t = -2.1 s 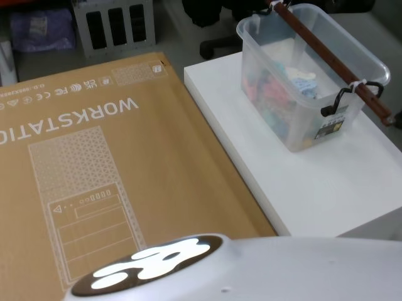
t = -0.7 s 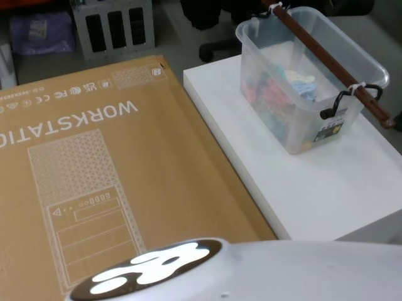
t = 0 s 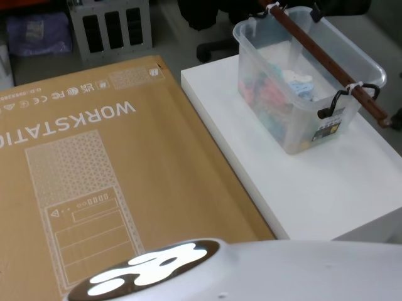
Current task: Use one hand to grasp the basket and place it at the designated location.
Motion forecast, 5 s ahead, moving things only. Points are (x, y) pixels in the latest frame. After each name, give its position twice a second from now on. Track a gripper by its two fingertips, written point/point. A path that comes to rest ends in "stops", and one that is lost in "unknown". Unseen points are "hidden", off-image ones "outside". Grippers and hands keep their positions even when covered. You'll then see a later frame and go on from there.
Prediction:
robot's right gripper: (340, 35)/outside (333, 45)/(311, 9) (326, 55)/(305, 21) (320, 59)/(301, 27) (316, 65)/(295, 35) (312, 73)/(292, 45) (310, 74)/(292, 48) (305, 67)/(296, 53) (305, 63)/(300, 56) (305, 63)/(301, 56) (306, 57)/(302, 50)

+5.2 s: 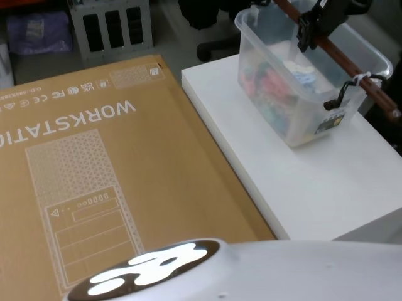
clear plastic basket with brown handle: (311, 71) (307, 57) (304, 44) (294, 41) (280, 42) (264, 45) (249, 54) (236, 69) (222, 87) (200, 115) (178, 143)
robot's right gripper: (306, 51)/(302, 44) (308, 31)/(303, 23) (304, 17)/(298, 9) (289, 19)/(282, 12) (277, 21)/(268, 14) (263, 23)/(254, 17) (250, 36)/(239, 31) (235, 53)/(223, 49) (221, 73)/(209, 72) (207, 104)/(195, 105) (185, 130)/(173, 131)

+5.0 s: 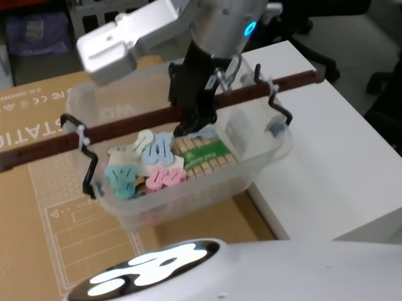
clear plastic basket with brown handle: (178, 143) (171, 159) (165, 174) (158, 190) (161, 195) (164, 199) stops
robot's right gripper: (185, 130)/(173, 131) (168, 153)/(156, 155) (162, 173)/(150, 175) (164, 184)/(153, 187) (166, 190)/(155, 193) (174, 193)/(164, 196) (176, 177)/(142, 182) (184, 161)/(134, 165) (192, 134)/(139, 131) (193, 133)/(141, 131) (188, 147)/(137, 151)

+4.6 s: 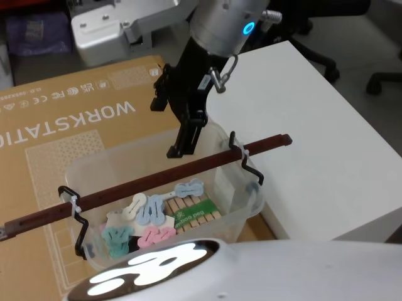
clear plastic basket with brown handle: (165, 199) (165, 199) (165, 199) (165, 199) (165, 199) (165, 199) (164, 195) (164, 192) stops
robot's right gripper: (193, 136)/(141, 135) (187, 152)/(136, 157) (185, 165)/(135, 174) (189, 171)/(141, 181) (192, 174)/(145, 185) (181, 174)/(152, 180) (171, 170)/(158, 172) (170, 171)/(158, 172) (169, 163)/(157, 165) (170, 159)/(157, 160) (180, 166)/(154, 169)

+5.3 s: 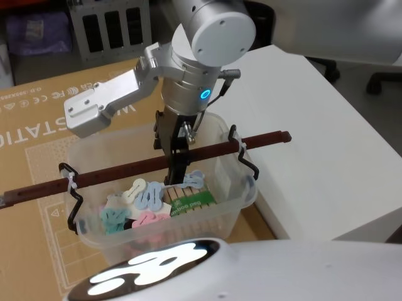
clear plastic basket with brown handle: (162, 190) (162, 190) (162, 189) (162, 185) (161, 181) (160, 175) (165, 156) (183, 124) (212, 92) (244, 76) (273, 68)
robot's right gripper: (186, 165)/(147, 169) (189, 170)/(143, 177) (186, 170)/(147, 176) (173, 170)/(155, 172) (167, 169)/(160, 170) (164, 162)/(158, 162) (170, 139)/(164, 139) (189, 108)/(183, 106) (223, 70)/(216, 67) (258, 45)/(253, 41) (287, 37)/(282, 33)

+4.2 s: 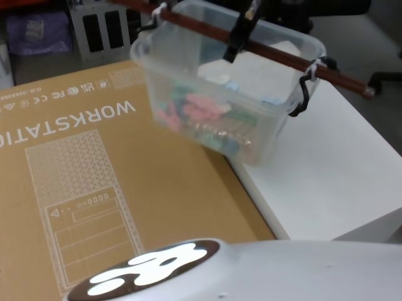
clear plastic basket with brown handle: (226, 80) (256, 73) (285, 65) (315, 57) (315, 71) (316, 80) stops
robot's right gripper: (235, 60)/(229, 57) (267, 41)/(262, 37) (298, 37)/(294, 33) (315, 38)/(312, 33) (318, 56)/(314, 52) (312, 70)/(309, 66) (310, 76)/(306, 71) (313, 80)/(298, 63) (324, 59)/(301, 28) (332, 38)/(309, 3) (337, 24)/outside

